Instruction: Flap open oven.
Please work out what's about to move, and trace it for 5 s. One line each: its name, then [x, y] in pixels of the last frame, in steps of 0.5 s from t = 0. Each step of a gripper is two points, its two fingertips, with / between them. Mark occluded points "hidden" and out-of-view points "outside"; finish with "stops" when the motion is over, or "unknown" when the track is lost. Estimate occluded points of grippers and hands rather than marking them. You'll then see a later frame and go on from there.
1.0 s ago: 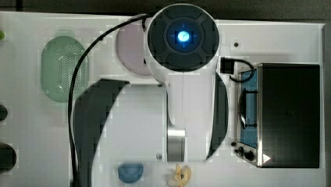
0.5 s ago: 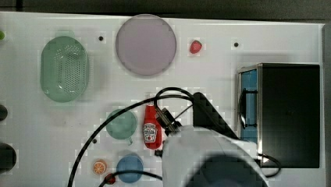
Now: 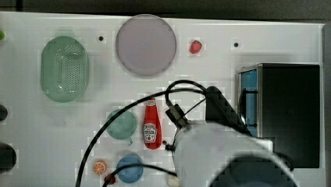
blue oven door with black handle: [249, 107] [249, 107] [249, 107] [249, 107] [249, 107] [249, 107] [249, 107] [242, 107] [234, 107] [226, 107] [221, 107]
gripper: [193, 139]/[182, 122] [193, 133]/[187, 124] [224, 120]/[216, 113] [246, 113]/[236, 110] [261, 118]/[252, 116] [263, 114]/[255, 113] [257, 111]/[248, 110] [248, 110]/[239, 110] [233, 107]/[225, 108] [211, 107]/[205, 108] [203, 112]/[197, 113]

